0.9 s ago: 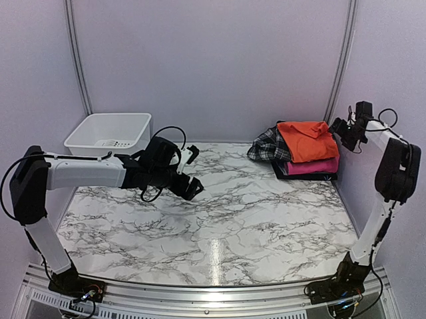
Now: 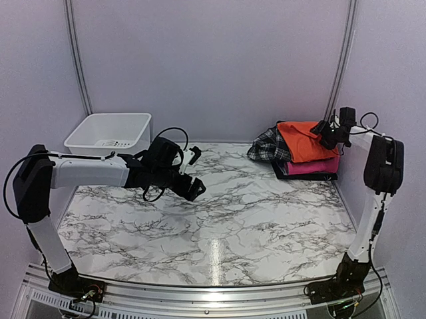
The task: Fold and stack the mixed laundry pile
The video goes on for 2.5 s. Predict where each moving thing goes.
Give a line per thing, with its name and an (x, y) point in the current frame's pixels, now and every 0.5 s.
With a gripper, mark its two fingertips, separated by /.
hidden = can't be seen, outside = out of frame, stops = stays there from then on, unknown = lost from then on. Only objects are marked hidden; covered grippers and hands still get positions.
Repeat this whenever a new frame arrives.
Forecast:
robot's left gripper: (186, 178)/(204, 190) (185, 178)/(204, 189) (182, 178)/(201, 190) (170, 155)/(191, 159) (153, 127)/(174, 122) (135, 164)/(157, 160)
robot's right gripper: (310, 130)/(318, 141) (308, 122)/(313, 131) (312, 111)/(313, 122) (314, 97)/(319, 109) (320, 95)/(332, 105) (291, 156)/(307, 160)

